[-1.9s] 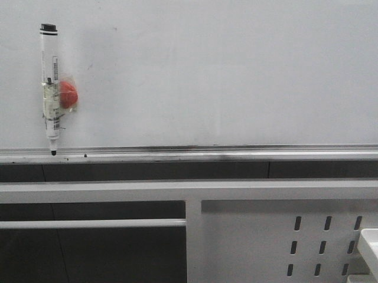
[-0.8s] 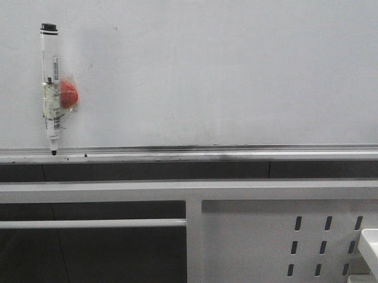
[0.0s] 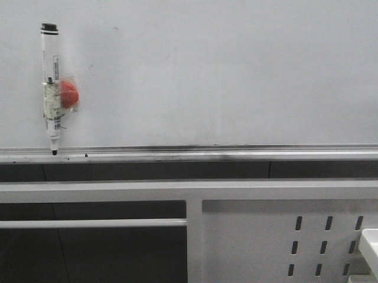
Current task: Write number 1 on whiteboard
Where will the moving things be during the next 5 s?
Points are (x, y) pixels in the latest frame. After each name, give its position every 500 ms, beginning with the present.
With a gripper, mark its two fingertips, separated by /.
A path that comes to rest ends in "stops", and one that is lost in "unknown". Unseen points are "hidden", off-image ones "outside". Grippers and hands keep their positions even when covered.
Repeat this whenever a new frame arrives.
white marker with taped red magnet: (53, 90) (53, 90) (53, 90) (53, 90) (53, 90) (53, 90) (53, 90) (53, 90) (53, 91) (71, 109) (139, 150)
robot's left gripper: outside outside outside outside outside (13, 166)/(43, 173) (36, 150)/(68, 154) (48, 128)/(80, 129) (48, 127)/(56, 127) (70, 152)/(77, 154) (141, 192)/(145, 200)

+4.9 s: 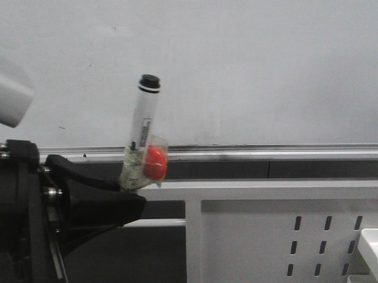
white marker with taped red magnet: (138, 154) (140, 132) (141, 109) (145, 103) (150, 100) (151, 98) (160, 79) (221, 32) hidden hidden (260, 0)
robot's left gripper: (133, 195)/(138, 201) (113, 150)/(116, 158) (107, 139)/(108, 148) (125, 133)/(127, 143) (129, 129)/(131, 139) (129, 129)/(131, 139) (107, 119)/(114, 171) (53, 83)/(66, 109) outside (13, 5)/(13, 5) (7, 4)/(7, 4)
robot's right gripper: outside (358, 43)/(371, 30) (231, 22)/(252, 7) (197, 26)/(221, 11) (203, 38)/(224, 22) (212, 35)/(219, 30) (214, 20)/(222, 15) (303, 1)/outside outside outside outside

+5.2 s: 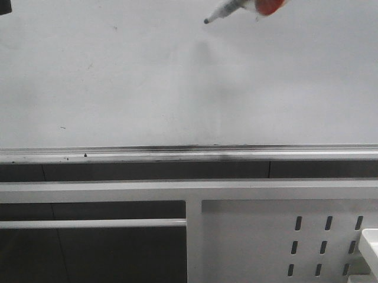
white marker with taped red magnet: (260, 0) (240, 32) (220, 64) (198, 82) (173, 76) (164, 72) (163, 71) (163, 70) (99, 67) (51, 74) (61, 81)
robot's left gripper: outside outside (29, 39)/(29, 39) (106, 105)/(115, 124) (138, 103)/(152, 127) (141, 102)/(155, 127) (143, 101)/(156, 124) (150, 114)/(154, 123) (103, 110)/(109, 113) (57, 122)/(64, 121) (72, 120)/(79, 119)
robot's right gripper: outside (311, 28)/(319, 25) (308, 34)/(315, 31) (256, 6)/(262, 3) outside outside outside outside outside outside outside

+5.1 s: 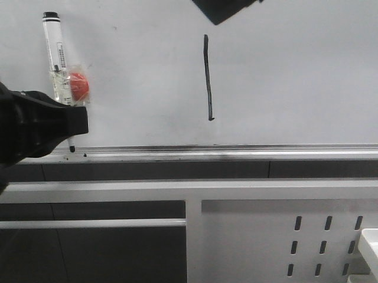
white marker with taped red magnet: (63, 83) (61, 78) (59, 73) (58, 69) stops
robot's left gripper: (73, 120)/(80, 119) (67, 116)/(74, 116) (65, 107)/(73, 107) (60, 103)/(74, 102) (51, 106)/(81, 107) (32, 161)/(52, 169) (43, 187)/(43, 187) (66, 156)/(66, 156) (114, 73)/(114, 73) (32, 66)/(32, 66) (25, 63)/(25, 63)

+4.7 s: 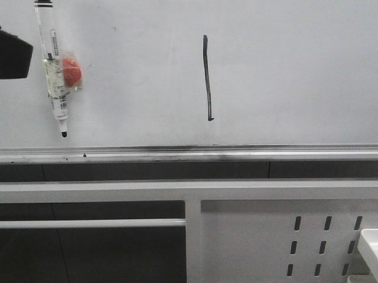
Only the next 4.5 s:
robot's left gripper: (25, 60)/(25, 60) outside outside stops

